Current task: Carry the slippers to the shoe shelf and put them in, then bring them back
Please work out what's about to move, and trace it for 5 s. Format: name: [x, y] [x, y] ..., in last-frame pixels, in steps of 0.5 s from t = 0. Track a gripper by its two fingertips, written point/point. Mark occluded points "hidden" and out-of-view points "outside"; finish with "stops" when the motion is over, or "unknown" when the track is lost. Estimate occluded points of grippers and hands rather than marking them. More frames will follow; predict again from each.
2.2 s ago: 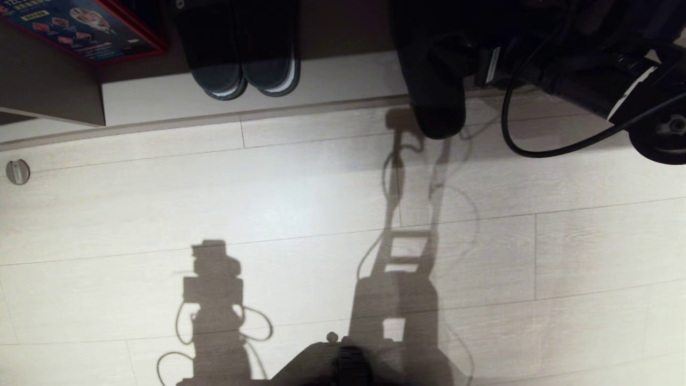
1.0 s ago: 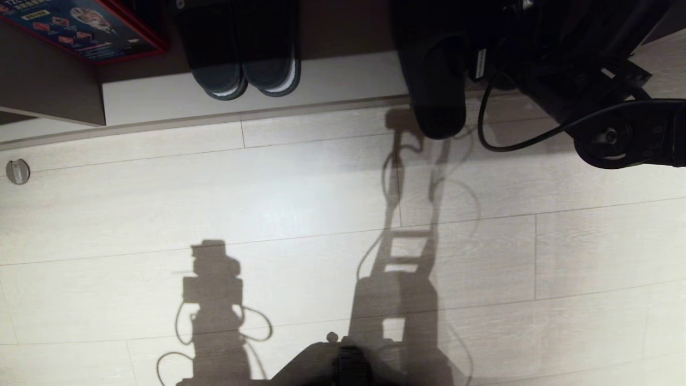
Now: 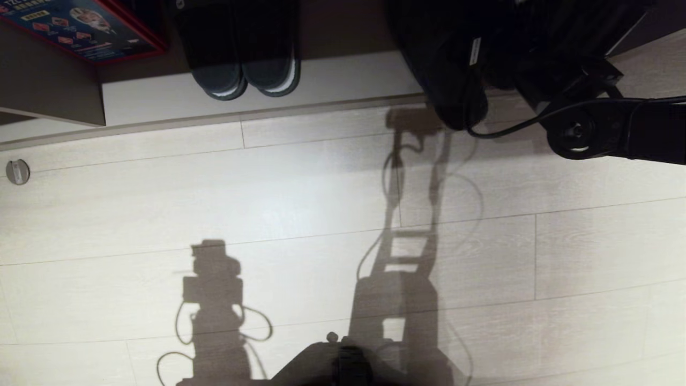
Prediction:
grey fabric slipper: [435, 56] [436, 52] [436, 48] [437, 48] [438, 48] [447, 46] [451, 50] [468, 90] [533, 170] [635, 183] [684, 172]
grey fabric slipper: [497, 30] [495, 28] [493, 27] [493, 27] [493, 27] [499, 26] [506, 28] [527, 56] [578, 112] [643, 107] hidden
robot's right gripper: [449, 14]/outside [445, 17]/outside [444, 20]/[504, 6] [443, 25]/[501, 13] [455, 20]/[488, 14] [474, 10]/[476, 9] [478, 15]/[480, 14] [495, 54]/[497, 53] [546, 128]/[548, 127] outside outside

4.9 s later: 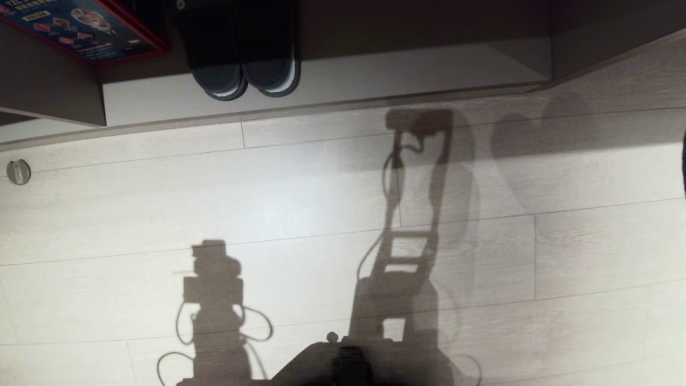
grey fabric slipper: [684, 172] hidden hidden [635, 356] [632, 357] [629, 359] stops
grey fabric slipper: hidden hidden hidden [672, 311] [673, 316] [674, 324] [674, 330] stops

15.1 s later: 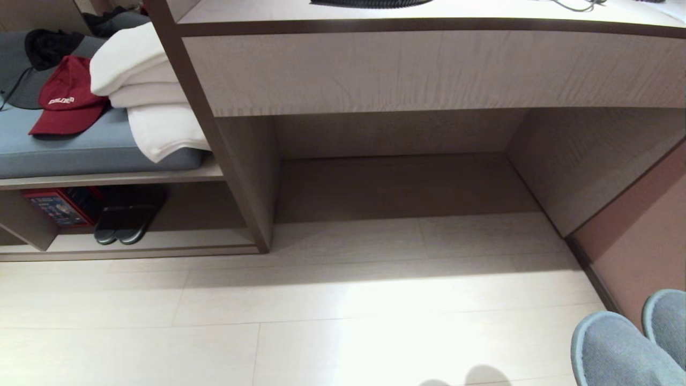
grey fabric slipper: [625, 361] [625, 361] [625, 361] [625, 361] [625, 361] [625, 361] [625, 361] [625, 361] [627, 361] [640, 333] [610, 221]
grey fabric slipper: [673, 331] [673, 331] [673, 331] [673, 331] [673, 331] [673, 331] [673, 331] [673, 331] [674, 331] [675, 283] [652, 170]
robot's right gripper: outside outside outside outside outside outside outside outside outside outside [647, 192]/[649, 192]

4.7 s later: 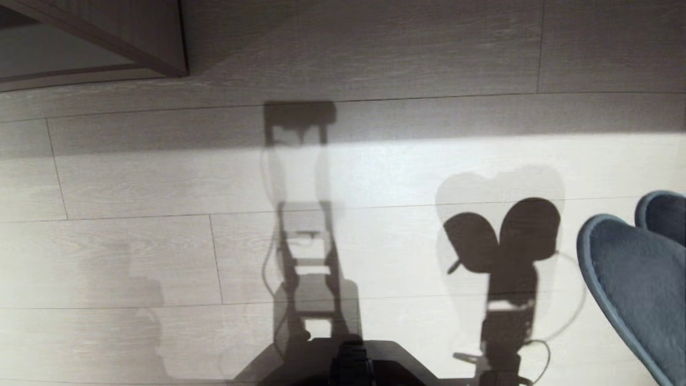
grey fabric slipper: [648, 311] [576, 142] [534, 144] [503, 157] [481, 167] [478, 175] [475, 183] [473, 191] [469, 187] stops
grey fabric slipper: [675, 244] [632, 104] [592, 108] [546, 120] stops
robot's right gripper: outside [602, 102]/[604, 102] [556, 99]/[558, 99] [527, 127]/[551, 123] [510, 150]/[554, 142] [502, 188]/[552, 176] [497, 196]/[546, 183] [488, 200]/[532, 185] [494, 209]/[540, 189] [484, 230]/[512, 216] [484, 233]/[485, 232]

